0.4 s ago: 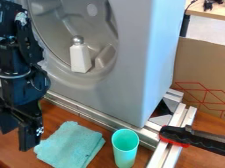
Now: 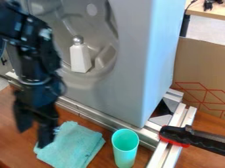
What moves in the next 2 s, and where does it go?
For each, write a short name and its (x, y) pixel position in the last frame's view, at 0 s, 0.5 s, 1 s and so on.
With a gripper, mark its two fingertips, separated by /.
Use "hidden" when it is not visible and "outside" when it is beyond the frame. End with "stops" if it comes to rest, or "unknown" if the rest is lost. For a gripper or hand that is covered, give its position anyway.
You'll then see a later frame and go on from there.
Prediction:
light teal folded cloth: (70, 147) (70, 147) (70, 147) (65, 156) (62, 165)
black robot gripper: (23, 131)/(42, 147) (44, 130)/(63, 144) (51, 138)/(70, 150) (48, 152)/(68, 161) (48, 164)/(69, 167)

